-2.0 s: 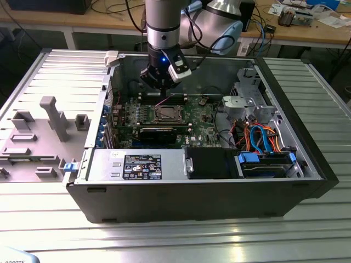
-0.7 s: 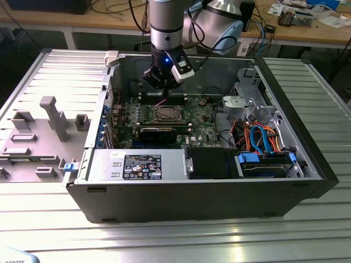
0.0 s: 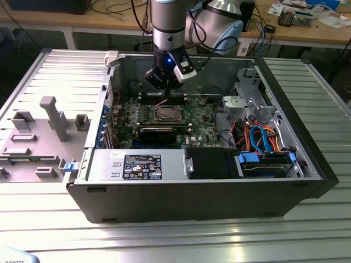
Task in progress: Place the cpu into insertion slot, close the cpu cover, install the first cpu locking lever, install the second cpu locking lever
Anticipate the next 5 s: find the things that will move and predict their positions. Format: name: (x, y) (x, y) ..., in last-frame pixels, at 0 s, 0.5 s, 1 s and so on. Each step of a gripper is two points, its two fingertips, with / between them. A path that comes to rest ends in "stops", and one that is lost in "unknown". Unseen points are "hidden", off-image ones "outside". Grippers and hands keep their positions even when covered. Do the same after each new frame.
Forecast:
gripper: (168, 98)/(167, 98) (168, 98)/(168, 98) (169, 99)/(169, 99) (170, 100)/(170, 100) (171, 101)/(171, 101) (171, 101)/(171, 101) stops

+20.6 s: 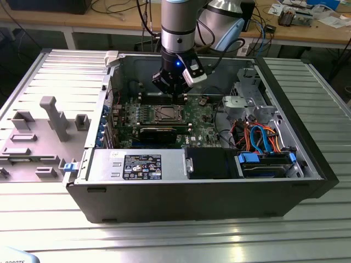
gripper: (174, 103)/(174, 103) (174, 103)/(174, 103) (174, 103)/(174, 103) (174, 103)/(174, 104) (175, 106)/(174, 106) (175, 109)/(175, 109) (175, 109)/(175, 109) (175, 109)/(174, 109) (174, 109)/(174, 109) stops

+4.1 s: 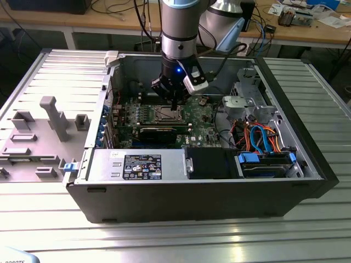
gripper: (174, 109)/(174, 109) (174, 109)/(173, 109) (174, 112)/(173, 112) (172, 113)/(172, 113) (172, 115)/(171, 115) (169, 116)/(169, 116) (160, 117)/(160, 117) (159, 118)/(159, 118) stops

